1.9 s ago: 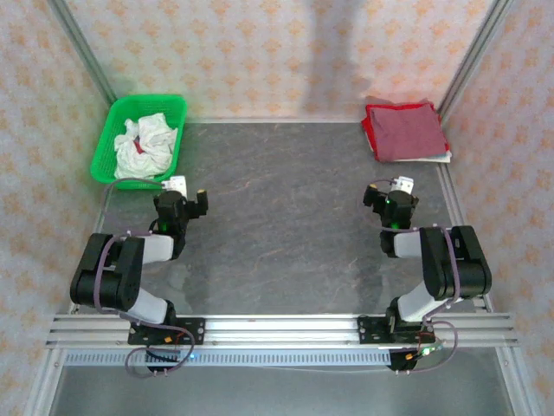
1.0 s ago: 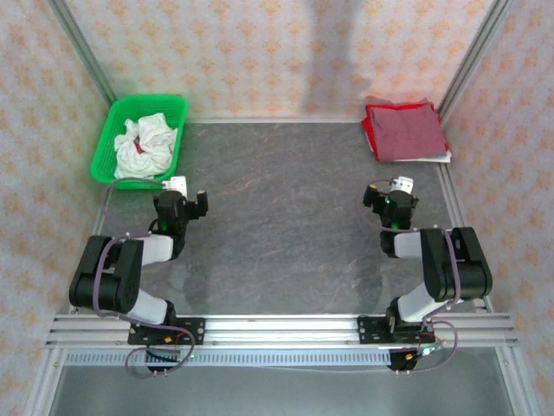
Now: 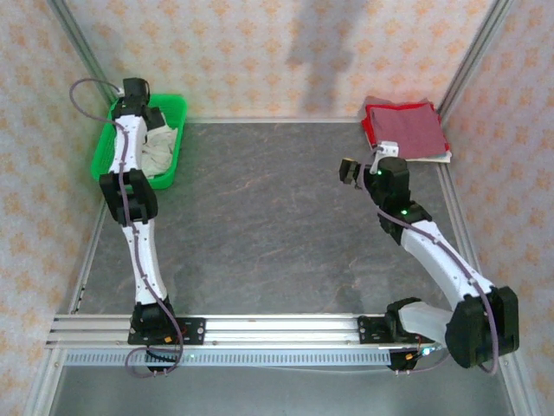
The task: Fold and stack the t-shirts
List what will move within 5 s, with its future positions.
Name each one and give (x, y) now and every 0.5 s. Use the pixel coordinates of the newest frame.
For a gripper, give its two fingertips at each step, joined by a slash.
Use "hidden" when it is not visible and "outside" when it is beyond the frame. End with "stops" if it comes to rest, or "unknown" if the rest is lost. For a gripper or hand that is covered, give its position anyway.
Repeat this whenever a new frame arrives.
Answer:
white t-shirt with red print: (145, 148) (151, 129) (157, 110) (163, 91) (209, 149) (255, 207) (263, 218) stops
robot's left gripper: (123, 130)/(151, 121) (146, 146)/(152, 143) (140, 107)/(140, 107) (141, 35)/(141, 35) (240, 87)/(250, 88) (205, 185)/(228, 184) (217, 254)/(230, 253) (218, 241)/(218, 241) (206, 220)/(206, 220) (222, 213)/(222, 213) (258, 197)/(263, 199)
robot's right gripper: (348, 161)/(380, 164) (353, 170)/(385, 174) (354, 170)/(385, 174) (351, 165)/(382, 170) (351, 162)/(380, 169) (327, 190)/(353, 192) (296, 215)/(314, 214) (294, 213)/(294, 213) (287, 206)/(301, 204) (267, 226)/(286, 213) (259, 219)/(263, 213)

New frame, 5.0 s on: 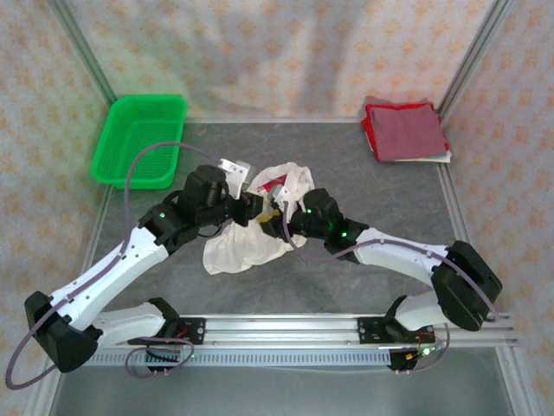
white t-shirt with red print: (260, 218) (270, 214) (287, 210) (298, 208) (299, 205) (284, 191) (322, 191) (279, 179) (295, 204) stops
robot's left gripper: (259, 197)/(263, 199) (217, 217)/(236, 218) (226, 260)/(249, 265) (243, 272)/(261, 280) (245, 259)/(245, 259) (183, 164)/(183, 164) (146, 123)/(146, 123) (157, 89)/(157, 89) (180, 121)/(198, 122) (213, 162)/(224, 162) (215, 187)/(221, 185)
robot's right gripper: (258, 220)/(263, 213) (325, 174)/(325, 174) (367, 177)/(367, 178) (365, 176)/(365, 176) (369, 171)/(369, 171) (389, 140)/(389, 140) (459, 130)/(460, 130) (386, 62)/(386, 62) (317, 86)/(344, 91) (348, 124)/(367, 130) (347, 178)/(351, 180)

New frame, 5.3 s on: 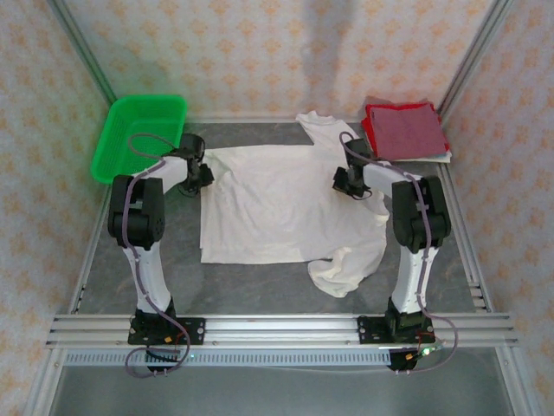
white t-shirt with red print: (294, 204) (290, 203) (290, 203) (290, 203) (291, 203) (292, 203) (292, 201) (289, 192) (287, 187) stops
robot's left gripper: (200, 184)/(206, 182) (205, 163)/(211, 160) (213, 171)/(220, 169) (203, 174)/(210, 171) (202, 165)/(210, 162) (215, 159)/(224, 157) (219, 174)/(226, 171) (221, 152)/(228, 149) (215, 155)/(225, 150) (277, 233)/(288, 238) (303, 249)/(310, 255)
robot's right gripper: (338, 187)/(341, 188) (329, 175)/(336, 178) (341, 154)/(348, 158) (356, 175)/(362, 180) (363, 173)/(369, 179) (344, 163)/(350, 166) (331, 176)/(334, 178) (316, 152)/(319, 154) (317, 154)/(326, 158) (349, 251)/(357, 256) (341, 266)/(348, 272)

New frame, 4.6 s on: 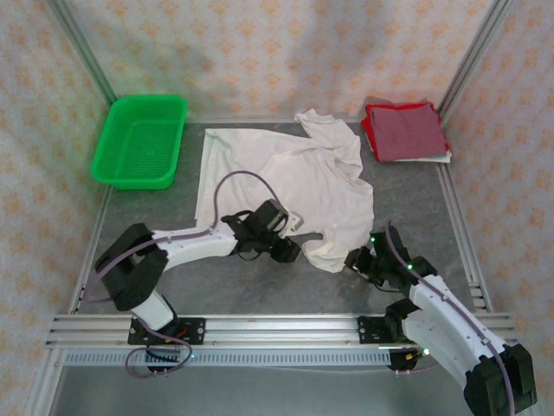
robot's left gripper: (287, 245)/(297, 252) (306, 250)/(311, 254) (314, 251)/(314, 251) (319, 255)/(319, 255) (322, 258)/(329, 259) (257, 229)/(265, 228) (191, 236)/(202, 231) (193, 229)/(202, 224) (196, 221)/(196, 221) (191, 230)/(191, 230) (186, 231)/(186, 231)
robot's right gripper: (348, 262)/(356, 267) (340, 266)/(347, 272) (344, 260)/(344, 260) (359, 252)/(359, 252) (376, 262)/(376, 262) (382, 259)/(392, 270) (366, 267)/(378, 277) (367, 268)/(380, 279) (369, 270)/(369, 270) (372, 261)/(372, 261) (374, 241)/(374, 241)

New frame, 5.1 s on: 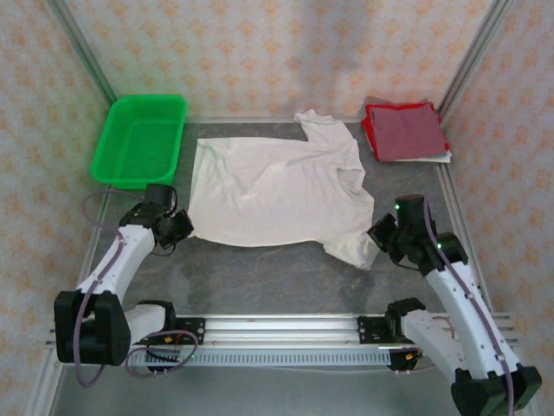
white t-shirt with red print: (285, 190) (282, 181) (283, 178) (282, 178) (284, 181) (284, 182) (282, 179) (281, 176) stops
robot's left gripper: (185, 231)/(185, 231) (185, 209)/(185, 209) (187, 203)/(187, 203) (185, 201)/(185, 201) (186, 219)/(186, 219) (185, 230)/(185, 230) (184, 219)/(184, 219) (185, 205)/(185, 205) (179, 183)/(190, 178) (200, 210)/(211, 208) (202, 209)/(214, 207)
robot's right gripper: (373, 233)/(373, 233) (369, 200)/(369, 200) (376, 194)/(376, 194) (373, 186)/(373, 186) (382, 201)/(382, 201) (379, 210)/(379, 210) (376, 195)/(376, 195) (370, 178)/(370, 178) (355, 144)/(359, 148) (356, 185)/(362, 190) (357, 197)/(362, 201)

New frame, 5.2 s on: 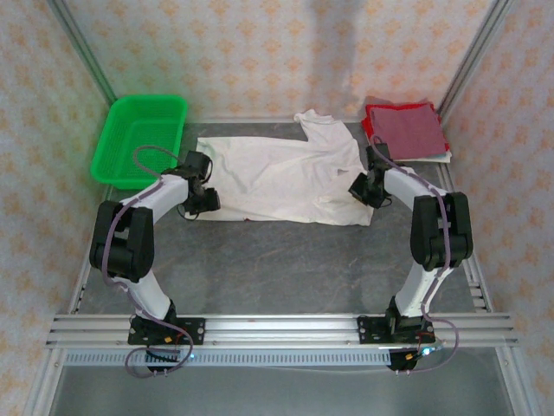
robot's right gripper: (358, 198)/(359, 198) (355, 177)/(355, 177) (355, 184)/(363, 191) (360, 192)/(366, 197) (359, 191)/(362, 193) (359, 195)/(366, 201) (361, 196)/(361, 196) (351, 166)/(351, 166) (343, 149)/(343, 149) (317, 150)/(324, 153) (330, 167)/(338, 171)

